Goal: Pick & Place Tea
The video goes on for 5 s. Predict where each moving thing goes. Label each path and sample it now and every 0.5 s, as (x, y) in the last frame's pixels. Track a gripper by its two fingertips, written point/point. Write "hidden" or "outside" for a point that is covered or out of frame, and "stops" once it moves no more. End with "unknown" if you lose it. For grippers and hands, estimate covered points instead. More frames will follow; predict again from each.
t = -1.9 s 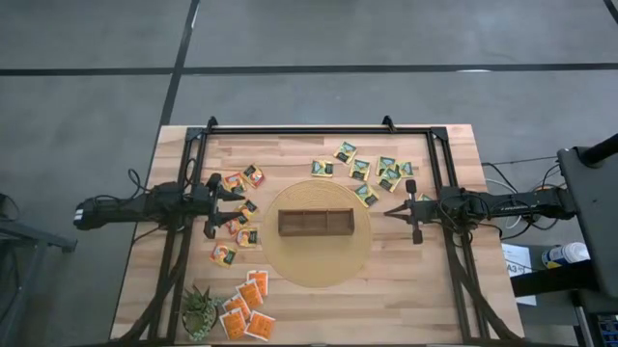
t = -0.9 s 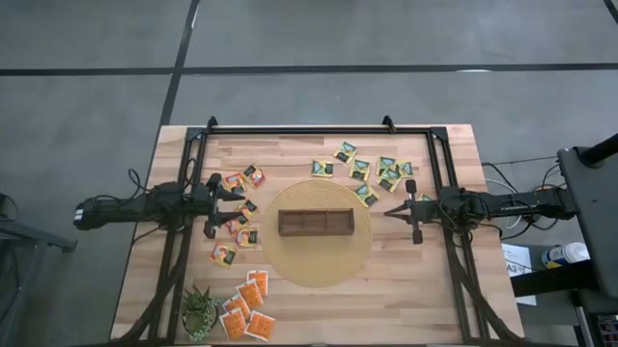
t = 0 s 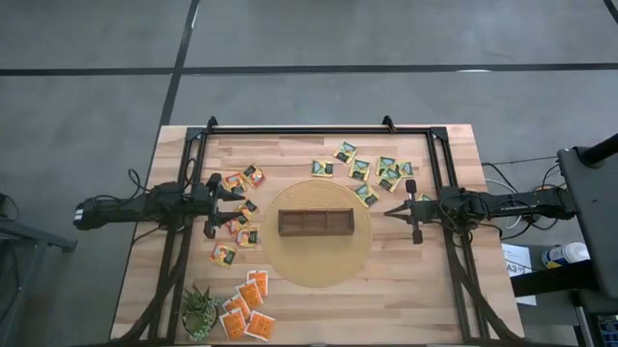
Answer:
robot's left gripper: (246, 201)/(245, 215) (246, 201)/(245, 215) (238, 187)/(236, 203) (215, 177)/(207, 192) (211, 178)/(200, 190) (223, 219)/(207, 234) (237, 257)/(225, 277) (247, 281)/(239, 304) (269, 290)/(267, 314) (274, 292)/(275, 314) (273, 301)/(272, 320)

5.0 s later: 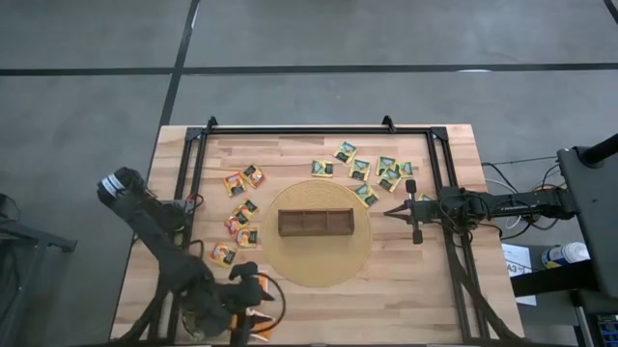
orange tea packet: (234, 324) hidden (234, 324) (234, 324) (234, 324) (234, 324) (236, 325) (237, 326) (241, 308) (260, 272) hidden
orange tea packet: (260, 326) (260, 326) (260, 326) (260, 326) (260, 326) (261, 326) (262, 326) (264, 327) (272, 320) stops
robot's left gripper: (273, 301)/(272, 320) (259, 304)/(260, 320) (244, 308)/(248, 323) (238, 303)/(242, 318) (236, 306)/(241, 320) (234, 310)/(239, 323) (234, 321)/(234, 321) (239, 322)/(239, 322) (250, 295)/(250, 295) (277, 241)/(277, 241) (297, 229)/(297, 229)

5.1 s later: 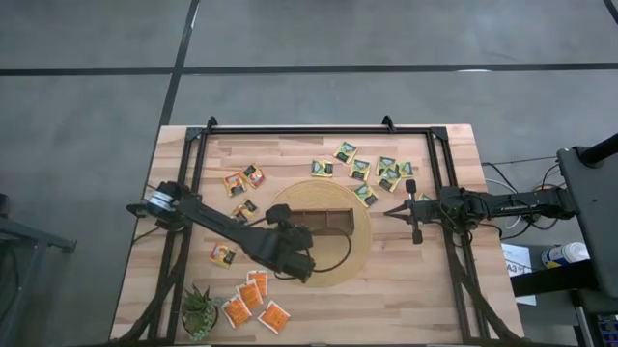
robot's left gripper: (295, 228)/(295, 228) (298, 221)/(298, 221) (294, 215)/(294, 215) (289, 213)/(289, 213) (289, 210)/(289, 210) (297, 211)/(298, 213) (298, 205)/(299, 210) (303, 222)/(305, 228) (293, 267)/(294, 274) (287, 290)/(291, 296) (279, 309)/(283, 314)

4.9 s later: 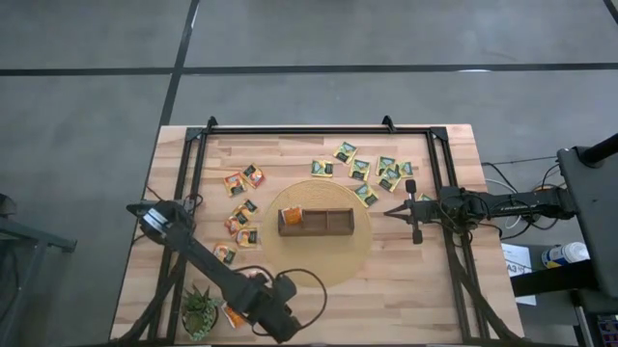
orange tea packet: hidden hidden hidden (274, 317) hidden hidden hidden (303, 240) (301, 230) (295, 220) (290, 216)
robot's left gripper: (282, 308)/(286, 313) (273, 307)/(278, 311) (268, 303)/(272, 308) (268, 305)/(273, 310) (268, 310)/(272, 313) (280, 313)/(280, 313) (298, 262)/(298, 262) (312, 231)/(312, 231) (306, 219)/(306, 219) (300, 213)/(300, 213) (291, 206)/(291, 206)

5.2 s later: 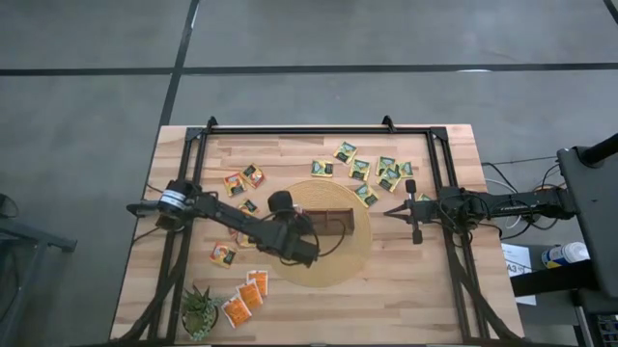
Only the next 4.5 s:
robot's left gripper: (291, 205)/(291, 205) (294, 199)/(295, 201) (294, 199)/(296, 206) (303, 208)/(307, 215) (297, 245)/(299, 254) (277, 265)/(278, 275) (268, 276)/(269, 286) (259, 280)/(260, 290) (254, 281)/(255, 290) (252, 280)/(253, 287)

